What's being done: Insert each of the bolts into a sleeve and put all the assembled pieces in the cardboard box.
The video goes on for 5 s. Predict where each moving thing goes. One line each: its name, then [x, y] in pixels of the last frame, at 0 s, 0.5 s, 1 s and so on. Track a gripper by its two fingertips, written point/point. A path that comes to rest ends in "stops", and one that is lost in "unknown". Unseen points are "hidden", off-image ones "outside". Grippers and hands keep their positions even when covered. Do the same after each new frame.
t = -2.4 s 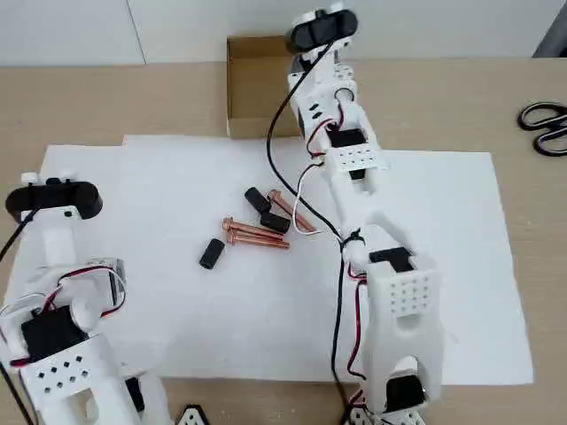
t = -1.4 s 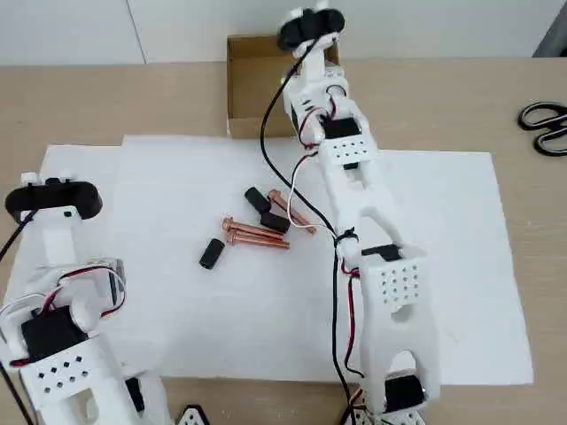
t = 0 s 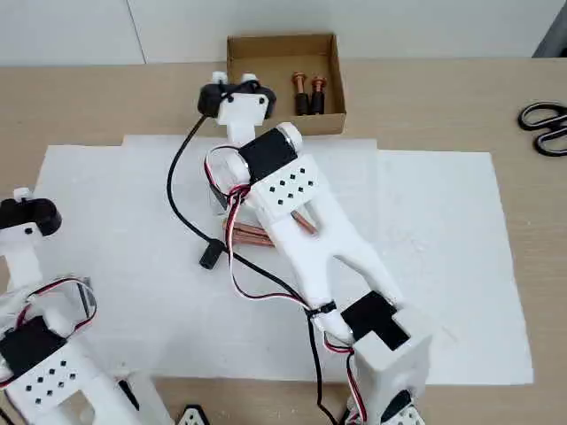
black sleeve: [212, 253] [212, 253] [212, 253] [212, 253] [211, 253] [210, 253] hidden hidden [362, 157] [396, 165] [395, 170]
left gripper: [64, 299]/[83, 292] [64, 299]/[83, 292] [64, 299]/[83, 292] [64, 299]/[83, 292] [64, 299]/[83, 292] [64, 299]/[83, 292] [66, 281]/[87, 274] [90, 234]/[122, 230] [158, 187]/[202, 190] [220, 185]/[260, 191] [242, 192]/[276, 189]
right gripper: [223, 205]/[252, 208] [205, 232]/[230, 243] [200, 243]/[224, 253] [203, 245]/[223, 253] [204, 246]/[221, 253] [204, 245]/[219, 252] [244, 202]/[259, 209] [303, 154]/[319, 162] [355, 151]/[371, 156] [388, 161]/[405, 163] [387, 166]/[404, 168]

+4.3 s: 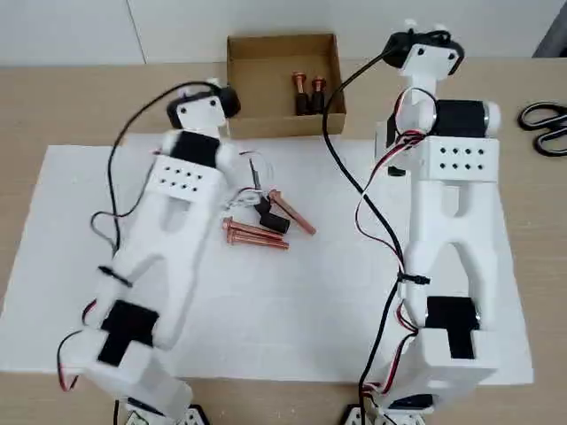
black sleeve: [397, 163] [396, 168] [395, 173] [394, 175] [394, 175] [394, 175] [394, 175] [394, 175] [394, 176] [384, 181] [385, 181]
copper bolt: [291, 211] [291, 211] [291, 211] [292, 210] [293, 210] [295, 207] [289, 189] [233, 165] [189, 171] [190, 215] [197, 226]
left gripper: [211, 182]/[253, 191] [233, 189]/[269, 189] [255, 197]/[285, 188] [269, 204]/[293, 191] [277, 209]/[295, 197] [285, 203]/[295, 197] [281, 183]/[291, 179] [226, 158]/[238, 157] [184, 161]/[197, 164] [187, 205]/[198, 209] [194, 216]/[205, 219]
right gripper: [389, 158]/[406, 161] [388, 164]/[405, 166] [387, 169]/[404, 171] [386, 171]/[403, 173] [386, 171]/[403, 173] [386, 171]/[403, 173] [386, 171]/[403, 173] [386, 171]/[403, 173] [386, 172]/[403, 174] [376, 176]/[392, 178] [377, 176]/[394, 178]

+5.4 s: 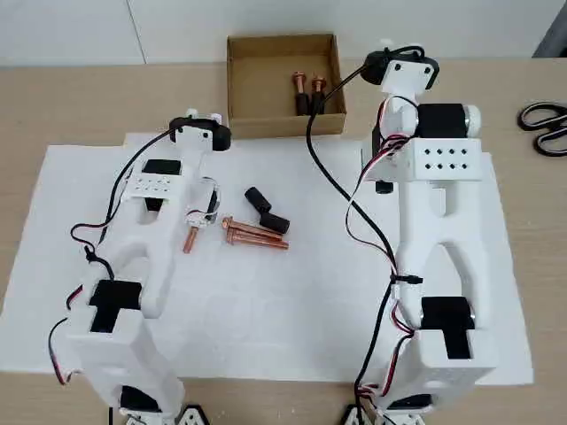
black sleeve: [384, 181] [384, 181] hidden [370, 142] [371, 169] [373, 201] [357, 216] [322, 231] [311, 239] [305, 246] [306, 248]
copper bolt: [197, 225] [196, 223] [186, 190] [170, 175] [164, 180] [160, 187] [184, 178] [236, 138] [271, 157] [296, 174] [302, 183]
left gripper: [194, 215]/[205, 219] [193, 213]/[204, 217] [183, 180]/[195, 183] [167, 164]/[179, 167] [159, 172]/[172, 175] [154, 182]/[168, 184] [177, 174]/[192, 177] [229, 133]/[245, 137] [263, 152]/[280, 156] [289, 169]/[305, 173] [295, 179]/[311, 182]
right gripper: [377, 176]/[393, 178] [377, 176]/[393, 178] [377, 167]/[395, 168] [363, 149]/[384, 148] [360, 172]/[383, 169] [360, 202]/[383, 198] [345, 216]/[367, 211] [311, 234]/[332, 226] [301, 243]/[321, 234] [296, 250]/[315, 240] [297, 251]/[315, 243]

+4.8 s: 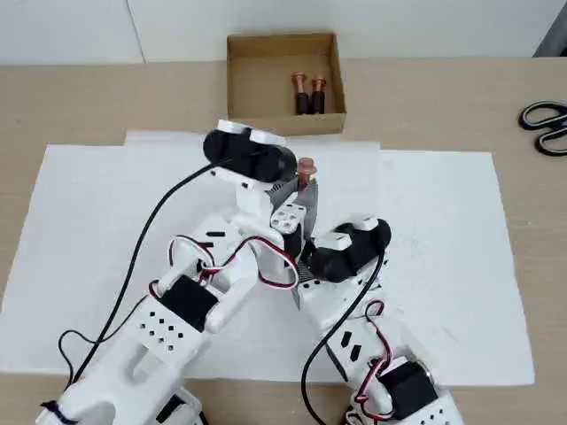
black sleeve: [306, 248] [306, 248] [306, 248] [306, 248] hidden hidden hidden hidden hidden [370, 147] [340, 56]
copper bolt: [303, 182] [301, 184] [299, 187] [300, 193] [299, 209] [302, 224] [304, 229] [330, 204] [357, 179] [371, 136] [333, 52]
left gripper: [296, 178]/[312, 182] [294, 180]/[310, 183] [291, 182]/[307, 185] [293, 189]/[309, 192] [291, 205]/[307, 209] [295, 219]/[311, 224] [293, 222]/[313, 228] [227, 224]/[249, 228] [161, 225]/[186, 227] [108, 227]/[135, 227] [108, 227]/[135, 227]
right gripper: [297, 251]/[315, 243] [297, 251]/[315, 243] [297, 251]/[315, 243] [297, 251]/[315, 243] [295, 252]/[314, 243] [298, 251]/[317, 242] [299, 251]/[318, 242] [323, 220]/[343, 214] [346, 190]/[368, 186] [357, 144]/[381, 142] [322, 62]/[343, 60]

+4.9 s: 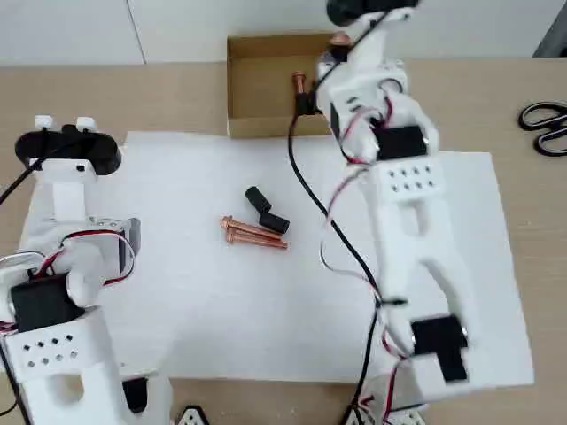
black sleeve: [340, 56] hidden hidden hidden hidden hidden hidden [291, 101] stops
copper bolt: [340, 47] [303, 70] hidden hidden hidden hidden hidden [296, 105] stops
left gripper: [108, 227]/[135, 227] [110, 228]/[136, 228] [110, 228]/[136, 228] [110, 228]/[136, 228] [110, 228]/[136, 228] [116, 243]/[143, 243] [119, 249]/[145, 249] [121, 256]/[148, 256] [123, 260]/[150, 260] stops
right gripper: [329, 58]/[351, 56] [295, 78]/[312, 76] [287, 92]/[304, 89] [282, 99]/[304, 95] [287, 112]/[312, 109] [293, 120]/[320, 117] [271, 144]/[298, 139] [250, 168]/[276, 161] [237, 196]/[261, 186] [243, 201]/[266, 190] [250, 199]/[271, 189]

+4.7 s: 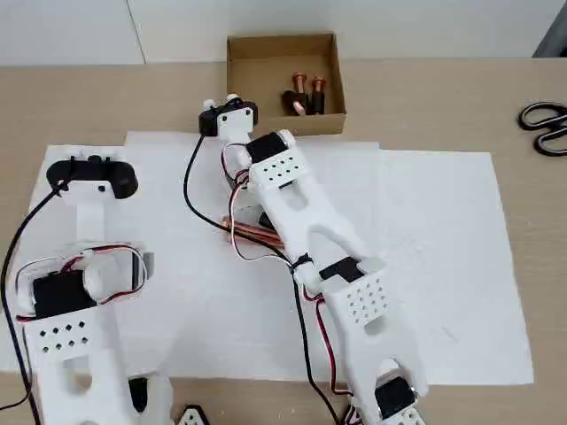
black sleeve: hidden hidden hidden [290, 179] [344, 160] [354, 191] [339, 207] [337, 222] [341, 228] stops
right gripper: [246, 202]/[268, 190] [253, 197]/[273, 188] [260, 193]/[277, 186] [281, 178]/[296, 173] [335, 158]/[352, 155] [345, 188]/[362, 186] [331, 205]/[347, 202] [328, 219]/[345, 216] [327, 223]/[348, 220] [325, 227]/[351, 223] [326, 229]/[352, 225]

